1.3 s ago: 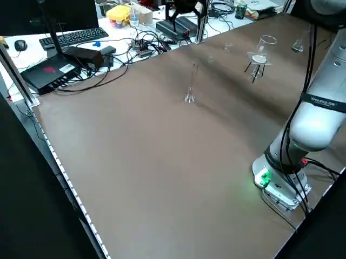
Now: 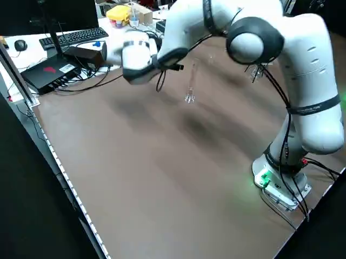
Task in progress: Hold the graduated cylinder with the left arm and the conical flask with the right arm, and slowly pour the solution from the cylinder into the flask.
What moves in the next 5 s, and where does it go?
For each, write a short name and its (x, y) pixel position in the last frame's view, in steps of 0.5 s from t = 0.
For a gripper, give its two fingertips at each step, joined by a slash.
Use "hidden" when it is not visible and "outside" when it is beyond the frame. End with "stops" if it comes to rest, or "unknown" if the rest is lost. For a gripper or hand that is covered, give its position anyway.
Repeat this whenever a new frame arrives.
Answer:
clear glass graduated cylinder: (192, 81) (192, 81) (192, 81) (192, 81) (192, 81) (192, 81) (192, 81) (193, 80) (196, 70) (202, 58) (210, 47)
left gripper: (183, 67)/(174, 56) (188, 74)/(179, 62) (194, 80)/(185, 68) (197, 82)/(188, 71) (198, 81)/(190, 73) (197, 81)/(192, 75) (197, 80)/(193, 77) (198, 80)/(193, 76) (202, 71)/(197, 67) (208, 59)/(204, 55) (217, 47)/(213, 43)
right gripper: outside outside (299, 31)/(309, 36) (295, 40)/(307, 45) (294, 42)/(305, 47) (294, 43)/(304, 49) (293, 43)/(303, 50) stops

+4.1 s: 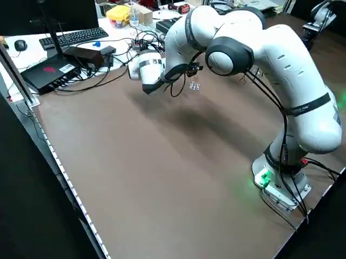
clear glass graduated cylinder: (197, 67) (204, 55) (215, 45) (232, 37) (241, 35) (245, 36) (248, 37) (249, 38) (248, 39) stops
left gripper: (203, 68)/(198, 64) (211, 55)/(206, 51) (222, 45)/(217, 41) (237, 40)/(234, 35) (246, 38)/(243, 33) (249, 39)/(247, 34) (252, 40)/(250, 35) (253, 42)/(251, 36) (251, 43)/(250, 37) stops

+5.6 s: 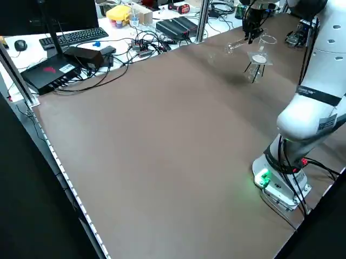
clear glass graduated cylinder: (246, 42) (247, 40) (248, 38) (249, 37) (250, 36) (250, 36) (251, 35) (251, 34) (251, 33) stops
clear glass conical flask: (294, 37) (296, 29) (298, 22) (300, 16) (299, 14) (299, 12) (298, 11) (296, 10) (295, 10) (293, 10) (291, 10)
left gripper: (250, 44)/(249, 38) (251, 43)/(250, 37) (252, 41)/(250, 35) (253, 40)/(251, 34) (253, 40)/(251, 34) (253, 40)/(251, 34) (253, 40)/(251, 34) (253, 39)/(251, 33) (253, 37)/(251, 31) stops
right gripper: (285, 39)/(296, 45) (288, 31)/(298, 36) (290, 23)/(301, 28) (292, 16)/(303, 21) (292, 14)/(303, 19) (292, 12)/(302, 17) (291, 10)/(302, 15) (290, 9)/(301, 15) (288, 9)/(300, 14) (287, 8)/(298, 14) (285, 8)/(296, 13)

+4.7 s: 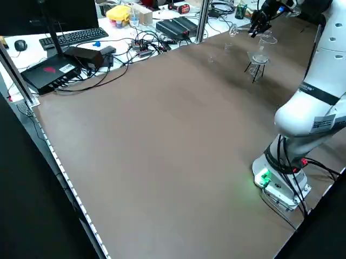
clear glass graduated cylinder: (251, 32) (252, 31) (250, 27) (237, 29) (221, 33) (209, 40) (203, 52) (197, 64) (195, 69) (193, 73) (192, 77)
clear glass conical flask: (292, 10) (290, 10) (288, 12) hidden hidden hidden hidden (284, 17) (285, 19) (285, 21) (285, 23)
left gripper: (253, 37)/(251, 31) (255, 35)/(252, 29) (254, 30)/(250, 25) (243, 31)/(239, 26) (228, 34)/(224, 30) (217, 40)/(212, 36) (209, 52)/(204, 49) (202, 65)/(197, 61) (200, 70)/(195, 66) (198, 75)/(193, 71) (196, 79)/(191, 74)
right gripper: (286, 8)/(297, 13) (284, 8)/(296, 13) (281, 9)/(294, 15) (280, 10)/(293, 16) (280, 11)/(292, 17) (279, 12)/(292, 18) (279, 13)/(292, 20) (279, 13)/(292, 21) (280, 15)/(293, 24) (280, 17)/(293, 26) (281, 18)/(294, 28)

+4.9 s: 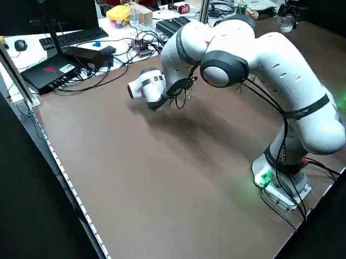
left gripper: (197, 78)/(192, 74) (195, 81)/(188, 74) (192, 84)/(184, 73) (185, 79)/(175, 67) (178, 67)/(166, 56) (186, 47)/(168, 40) (197, 31)/(177, 28) (209, 19)/(188, 18) (216, 13)/(193, 13) (219, 16)/(197, 15) (220, 17)/(200, 16)

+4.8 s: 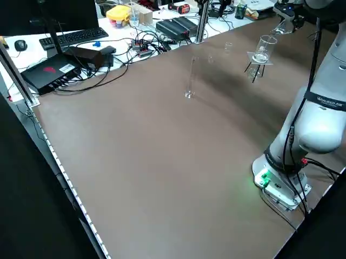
clear glass conical flask: (283, 28) (283, 28) (283, 28) (282, 29) (282, 29) (282, 29) (282, 28) (282, 26) (282, 24) (283, 19) (284, 13)
left gripper: (220, 17)/(200, 16) (221, 17)/(201, 15) (222, 16)/(202, 15) (229, 6)/(209, 7) (231, 4)/(211, 5) (230, 5)/(210, 6) (230, 5)/(210, 6) (230, 5)/(210, 6) (230, 5)/(210, 6) outside outside
right gripper: (282, 20)/(294, 32) (282, 20)/(294, 32) (282, 19)/(294, 31) (281, 21)/(293, 32) (281, 21)/(293, 32) (282, 21)/(293, 32) (282, 20)/(293, 31) (281, 18)/(293, 30) (281, 16)/(293, 28) (281, 12)/(293, 23) (282, 6)/(294, 16)

